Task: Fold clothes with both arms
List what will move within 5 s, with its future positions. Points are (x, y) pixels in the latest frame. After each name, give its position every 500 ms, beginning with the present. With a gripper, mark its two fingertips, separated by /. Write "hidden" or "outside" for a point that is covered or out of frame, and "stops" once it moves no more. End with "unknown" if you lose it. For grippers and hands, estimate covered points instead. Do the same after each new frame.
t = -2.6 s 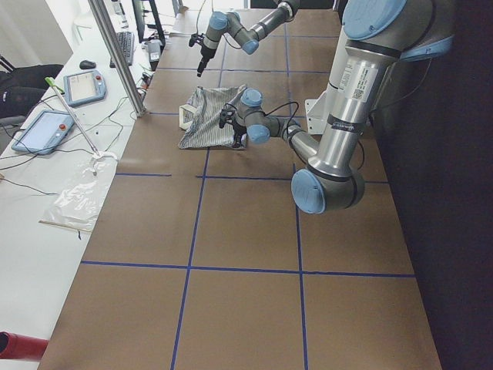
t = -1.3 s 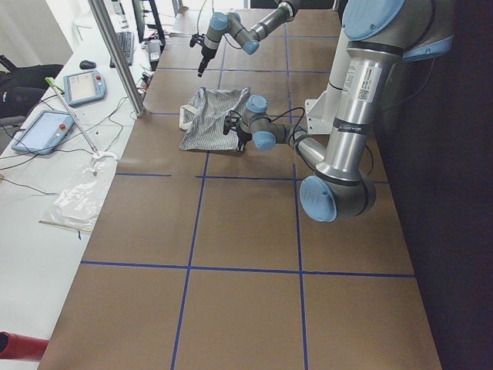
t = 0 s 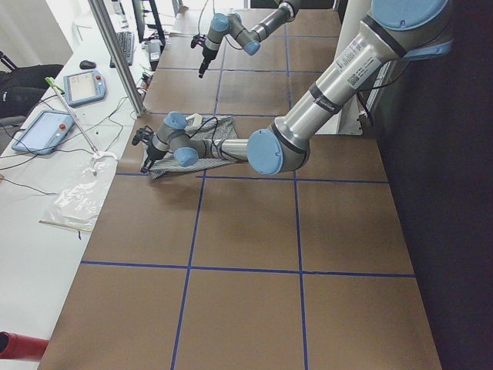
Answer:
striped shirt: (196, 146) (196, 146) (196, 146) (196, 146) (196, 146) (196, 146) (197, 145) (201, 141) (205, 137) (215, 121) (220, 115)
robot's left gripper: (144, 172)/(144, 171) (136, 178)/(145, 170) (140, 175)/(154, 162) (143, 176)/(156, 163) (144, 176)/(157, 163) (144, 176)/(157, 163) (144, 176)/(158, 163) (145, 175)/(158, 162) (153, 170)/(165, 157) stops
robot's right gripper: (200, 78)/(205, 69) (198, 84)/(204, 77) (192, 104)/(198, 100) (192, 115)/(199, 111) (193, 116)/(200, 112) (194, 117)/(201, 114) (197, 116)/(197, 116) (197, 113)/(198, 113) (213, 102)/(214, 102) (228, 93)/(229, 93) (233, 88)/(233, 87)

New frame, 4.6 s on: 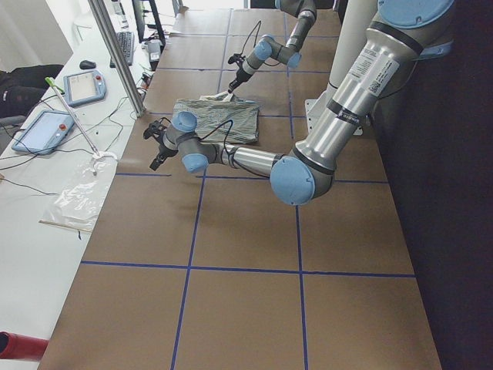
robot's left gripper: (154, 168)/(166, 155) (155, 167)/(167, 154) (162, 164)/(173, 150) (164, 163)/(175, 149) stops
robot's right gripper: (229, 92)/(230, 92) (233, 86)/(234, 85) (245, 86)/(248, 80) (262, 97)/(264, 89) (264, 98)/(264, 96) (260, 98)/(261, 96) (259, 99)/(259, 96) (258, 101)/(258, 99) (256, 98)/(256, 98) (256, 96)/(256, 96) (257, 95)/(258, 92)

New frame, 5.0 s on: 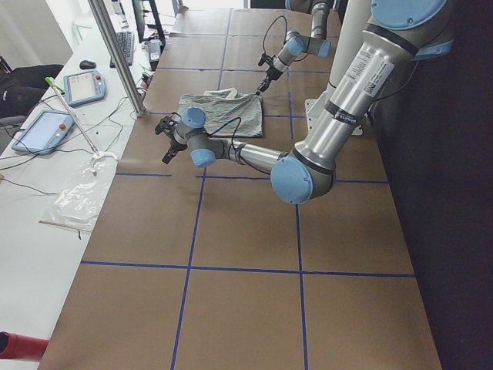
robot's left gripper: (166, 162)/(177, 149) (180, 151)/(189, 135) (227, 135)/(230, 117) (252, 133)/(250, 123) (256, 137)/(253, 127) (260, 135)/(257, 124) (260, 135)/(257, 125) (260, 134)/(258, 125) (260, 132)/(258, 126) (259, 128)/(259, 128) (259, 127)/(259, 126)
robot's right gripper: (256, 95)/(257, 92) (257, 86)/(259, 80) (253, 80)/(255, 76) (251, 79)/(254, 75) (251, 79)/(254, 75) (251, 79)/(254, 75) (251, 79)/(254, 75) (251, 79)/(254, 75) (251, 79)/(254, 75) (250, 82)/(254, 77) (248, 88)/(252, 82)

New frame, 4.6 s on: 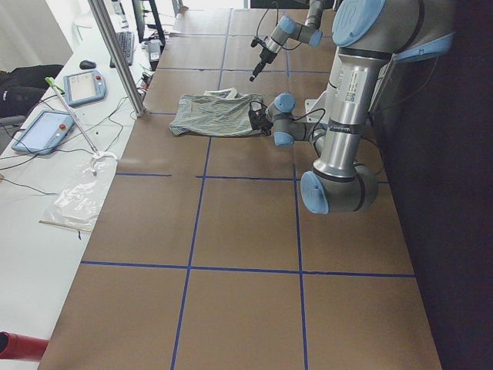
striped shirt: (219, 114) (219, 114) (219, 114) (219, 114) (219, 114) (219, 114) (220, 113) (220, 111) (232, 110) (236, 110) (231, 113)
robot's left gripper: (259, 128)/(259, 128) (259, 127)/(259, 126) (259, 127)/(259, 126) (259, 127)/(259, 126) (259, 127)/(259, 126) (259, 127)/(259, 126) (259, 127)/(259, 126) (261, 116)/(261, 116) (274, 93)/(273, 92) (268, 94)/(268, 94) (244, 101)/(243, 101)
robot's right gripper: (250, 82)/(254, 78) (247, 89)/(252, 83) (249, 94)/(254, 88) (250, 101)/(255, 94) (252, 104)/(257, 97) (254, 105)/(258, 99) (255, 103)/(256, 102) (255, 96)/(256, 95) (266, 73)/(267, 73) (266, 76)/(266, 75) (248, 82)/(248, 82)

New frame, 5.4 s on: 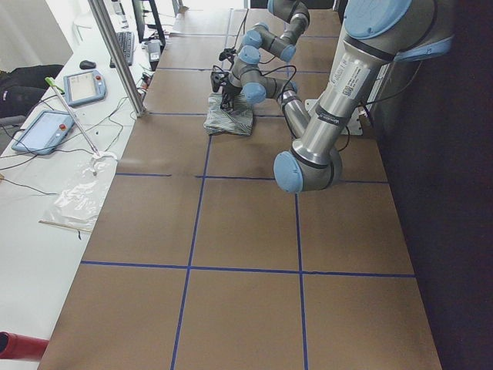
striped shirt: (229, 114) (229, 114) (228, 115) (228, 115) (228, 115) (227, 115) (225, 116) (224, 116) (223, 117) stops
robot's left gripper: (222, 107)/(222, 107) (212, 118)/(212, 118) (210, 124)/(210, 123) (206, 126)/(210, 112) (207, 128)/(212, 113) (207, 128)/(212, 113) (207, 129)/(212, 113) (207, 130)/(211, 115) (213, 129)/(216, 115) (214, 132)/(216, 119) (205, 136)/(207, 124)
robot's right gripper: (228, 90)/(229, 90) (217, 96)/(218, 95) (217, 97)/(218, 96) (215, 103)/(222, 95) (225, 111)/(229, 101) (220, 110)/(223, 98) (202, 101)/(207, 89) (189, 88)/(195, 76) (191, 84)/(197, 74) stops

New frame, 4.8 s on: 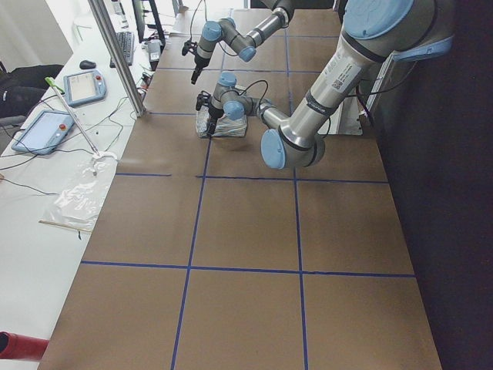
striped shirt: (222, 117) (215, 120) (208, 123) stops
robot's left gripper: (210, 135)/(212, 123) (197, 140)/(199, 129) (185, 142)/(188, 131) (183, 132)/(187, 120) (195, 117)/(201, 104) (201, 127)/(212, 114) (187, 175)/(205, 161) (195, 229)/(209, 208) (215, 261)/(226, 236) (216, 270)/(228, 244) (214, 272)/(227, 246)
robot's right gripper: (193, 84)/(199, 74) (194, 84)/(199, 74) (194, 85)/(199, 75) (194, 85)/(199, 75) (205, 75)/(208, 66) (223, 40)/(222, 31) (238, 11)/(235, 2) (254, 8)/(252, 1) (261, 10)/(260, 3) stops

